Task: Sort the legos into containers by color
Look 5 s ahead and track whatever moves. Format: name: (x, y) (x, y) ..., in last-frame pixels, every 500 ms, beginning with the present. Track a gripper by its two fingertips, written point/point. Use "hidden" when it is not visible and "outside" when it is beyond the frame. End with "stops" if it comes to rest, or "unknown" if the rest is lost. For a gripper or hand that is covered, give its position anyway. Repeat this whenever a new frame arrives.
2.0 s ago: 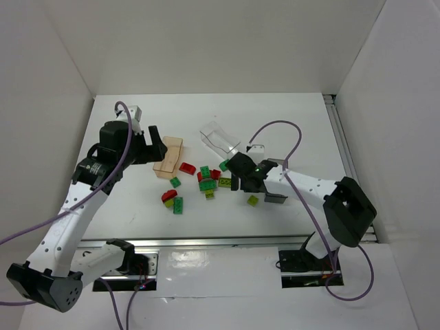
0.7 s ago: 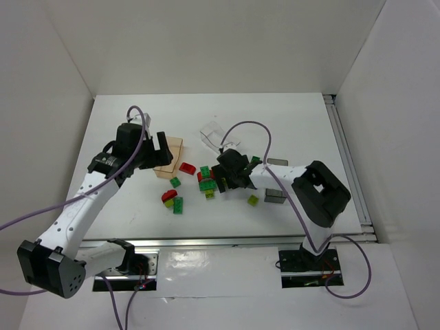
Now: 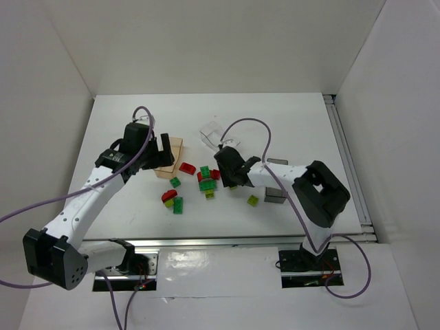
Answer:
long lime brick: (231, 183) hidden (278, 184) hidden hidden hidden hidden (272, 184) stops
small square lime brick: (253, 201) (253, 201) (253, 201) (253, 201) hidden (245, 201) (241, 197) hidden hidden hidden hidden
robot's right gripper: (227, 180)/(234, 178) (270, 161)/(278, 163) (271, 165)/(290, 171) (244, 187)/(263, 189) (245, 200)/(266, 204) (239, 197)/(249, 198) (238, 191)/(246, 192) (270, 166)/(278, 168) (255, 166)/(273, 168) (242, 173)/(260, 174) (246, 168)/(260, 170)

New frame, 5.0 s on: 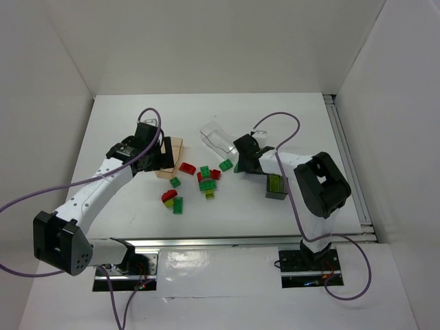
small lime brick: (169, 203) (169, 203) (169, 203) (169, 203) (169, 203) (169, 203) (169, 203) hidden (252, 172) (281, 182) (280, 190)
robot's left gripper: (147, 166)/(170, 163) (147, 167)/(170, 164) (149, 168)/(172, 165) (152, 183)/(174, 179) (149, 205)/(169, 195) (158, 203)/(173, 194) (164, 205)/(170, 201) (178, 189)/(185, 185) (251, 170)/(259, 171) (273, 175)/(292, 178) (226, 161)/(245, 163)
robot's right gripper: (246, 168)/(260, 170) (243, 167)/(254, 168) (267, 154)/(279, 158) (269, 165)/(288, 170) (247, 165)/(268, 168) (248, 164)/(269, 168) (248, 165)/(269, 168) (255, 166)/(277, 169) (292, 147)/(314, 160) (305, 148)/(327, 163) (276, 139)/(299, 148)

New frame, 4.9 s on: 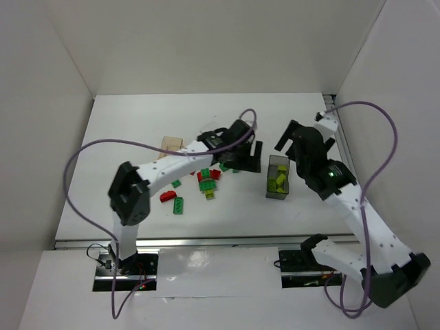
small square green brick: hidden (255, 161) (255, 161) (254, 158) hidden (228, 146) stops
long green brick: (178, 206) (178, 206) (178, 206) (178, 206) (178, 206) (178, 206) (184, 198) (204, 151) (212, 139) stops
robot's left gripper: (239, 167)/(258, 170) (169, 158)/(191, 153) (160, 162)/(182, 157) (157, 175)/(178, 170) (158, 202)/(177, 197) (168, 211)/(186, 206) (179, 201)/(184, 200) (200, 149)/(205, 148) (206, 129)/(223, 126) (184, 154)/(202, 151) (167, 185)/(185, 179)
robot's right gripper: (283, 138)/(307, 149) (244, 154)/(263, 158) (247, 158)/(263, 163) (251, 156)/(259, 158) (231, 132)/(239, 134) (219, 134)/(238, 138) (234, 136)/(254, 139) (269, 134)/(289, 142) (271, 137)/(291, 145) (269, 138)/(289, 145) (263, 141)/(282, 148)

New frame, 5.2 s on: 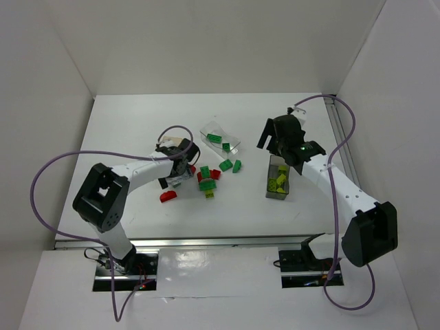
small square green brick: (175, 182) (176, 182) hidden hidden (213, 141) stops
rounded red brick: (168, 196) (168, 196) (168, 196) (168, 196) (168, 196) (168, 196) (170, 196) (176, 197) (174, 170) hidden hidden
robot's left gripper: (166, 185)/(183, 178) (172, 183)/(179, 180) (188, 159)/(195, 157) (210, 129)/(228, 123) (187, 155)/(206, 152) (157, 190)/(179, 188) (165, 196)/(185, 193) (172, 199)/(184, 197) (171, 174)/(176, 173) (160, 149)/(177, 144) (180, 166)/(198, 159)
robot's right gripper: (262, 141)/(282, 148) (260, 143)/(280, 149) (260, 143)/(281, 149) (260, 143)/(281, 149) (261, 142)/(281, 149) (255, 146)/(275, 152) (252, 147)/(273, 152) (249, 149)/(269, 154) stops

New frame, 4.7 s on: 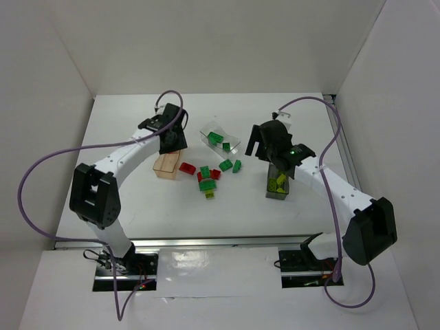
rectangular red brick: (187, 168) (187, 168) (187, 168) (190, 163) (178, 160) (169, 162) (168, 166) stops
robot's left gripper: (168, 151)/(182, 147) (182, 173)/(198, 163) (186, 173)/(197, 163) (190, 166)/(195, 162) (180, 148)/(186, 145) (164, 160)/(182, 151) (189, 160)/(210, 155) (199, 169)/(214, 167) (202, 171)/(209, 170) (201, 166)/(208, 165) (203, 167)/(209, 167)
robot's right gripper: (249, 148)/(270, 153) (246, 150)/(267, 155) (246, 150)/(267, 154) (245, 151)/(266, 155) (245, 151)/(266, 155) (244, 152)/(265, 155) (244, 151)/(266, 155) (245, 151)/(266, 155) (245, 151)/(267, 155) (228, 168)/(248, 168) (215, 173)/(232, 171)

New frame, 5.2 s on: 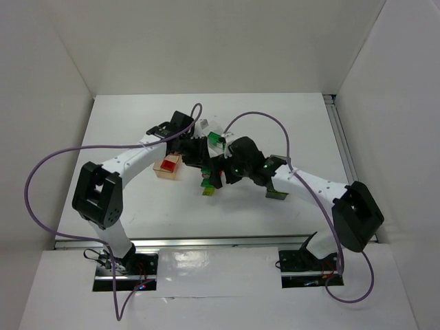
small square green brick: (206, 170) (205, 172) (204, 170) (202, 158) (212, 131) (209, 137) stops
stack of red, green and lime bricks: (209, 182) (209, 186) (209, 186) (215, 182) (229, 174) (234, 176) (226, 177) (220, 175) (219, 169) stops
robot's left gripper: (205, 168)/(211, 168) (206, 172)/(211, 173) (205, 170)/(210, 171) (199, 158)/(204, 157) (213, 129)/(219, 128) (209, 133)/(223, 131) (193, 150)/(211, 148) (198, 177)/(213, 168) (198, 182)/(207, 164) (210, 178)/(215, 162) (215, 177)/(218, 165)
robot's right gripper: (209, 181)/(226, 174) (212, 182)/(224, 173) (209, 180)/(216, 174) (217, 177)/(225, 174) (235, 169)/(244, 167) (241, 172)/(250, 170) (231, 174)/(240, 171) (225, 170)/(234, 168) (225, 165)/(234, 164) stops

